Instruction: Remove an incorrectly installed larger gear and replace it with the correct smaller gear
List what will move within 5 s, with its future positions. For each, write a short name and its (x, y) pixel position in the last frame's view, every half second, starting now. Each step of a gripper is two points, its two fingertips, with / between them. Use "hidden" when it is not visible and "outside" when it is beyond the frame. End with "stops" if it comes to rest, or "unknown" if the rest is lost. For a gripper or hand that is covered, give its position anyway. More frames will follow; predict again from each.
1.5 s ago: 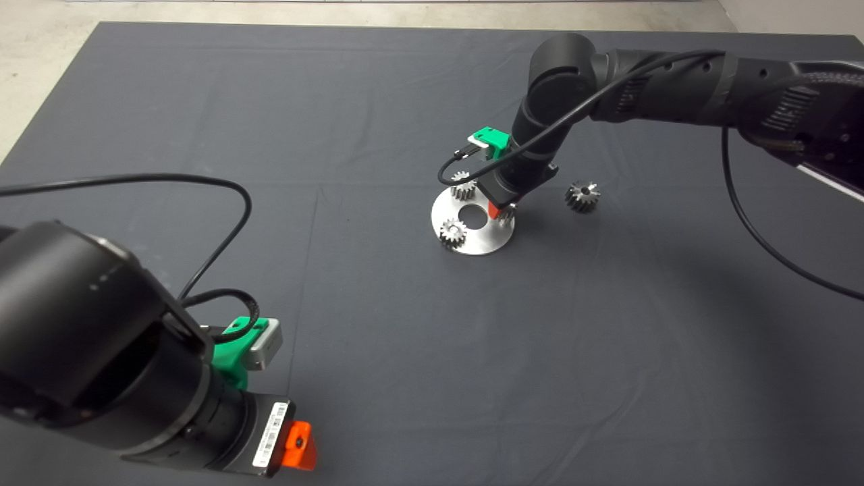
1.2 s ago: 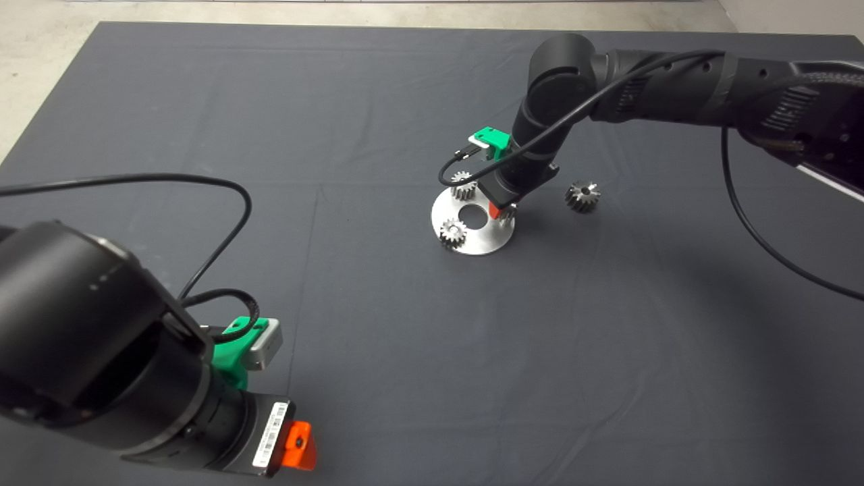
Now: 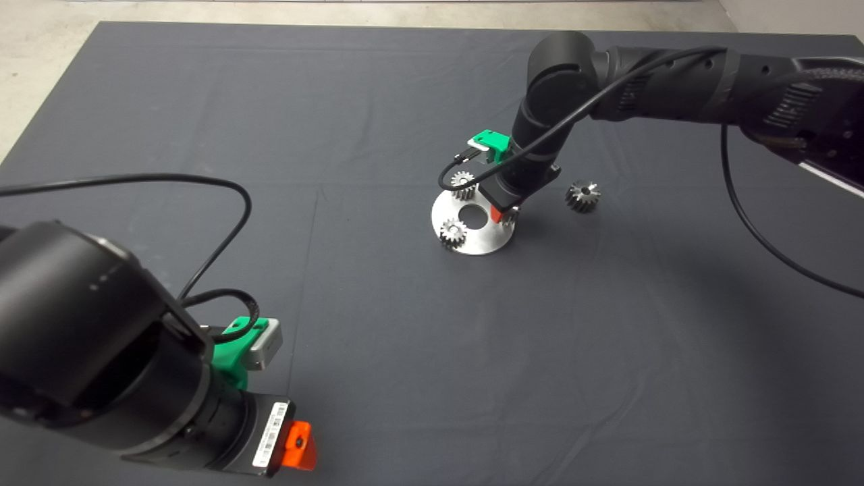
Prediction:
small silver gear: (508, 213) (508, 213) (512, 211) (511, 210) (510, 211) (509, 212) (508, 211) (508, 211) (507, 210) (502, 200) (499, 198)
robot's right gripper: (498, 219)/(515, 208) (498, 218)/(515, 207) (504, 214)/(521, 204) (501, 214)/(518, 204) (500, 217)/(517, 206) (498, 217)/(515, 207) (497, 216)/(513, 206) (496, 215)/(512, 205) (496, 214)/(512, 204) (489, 201)/(505, 192) (489, 202)/(506, 193)

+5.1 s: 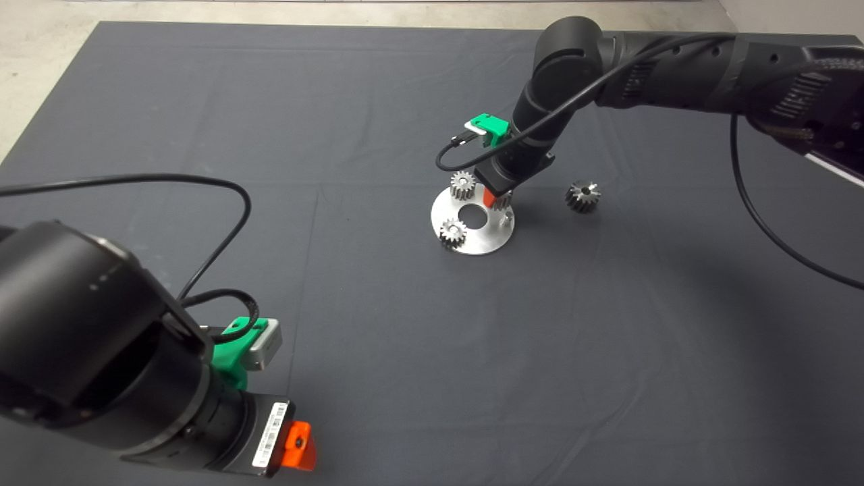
small silver gear: (499, 198) (503, 205) (508, 203) (507, 206) (506, 211) stops
robot's right gripper: (489, 203)/(506, 193) (494, 208)/(510, 198) (502, 206)/(518, 196) (497, 207)/(513, 196) (496, 215)/(511, 204) stops

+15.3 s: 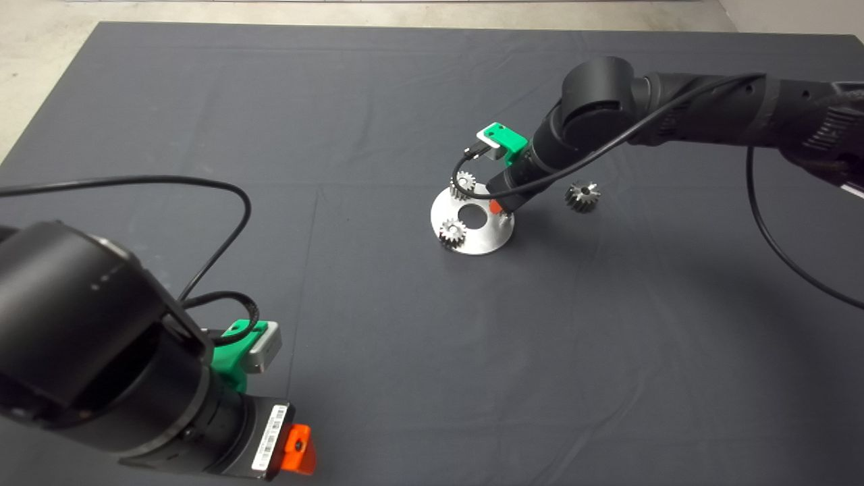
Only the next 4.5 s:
small silver gear: (505, 205) (502, 210) (506, 208) (509, 207) (512, 208) (514, 212) (515, 217) stops
robot's right gripper: (495, 207)/(511, 196) (494, 212)/(510, 201) (500, 210)/(515, 198) (507, 209)/(522, 197) (508, 212)/(524, 201) (509, 214)/(525, 203) (509, 220)/(524, 209) (507, 225)/(523, 213) (498, 224)/(513, 212) (497, 223)/(512, 212)

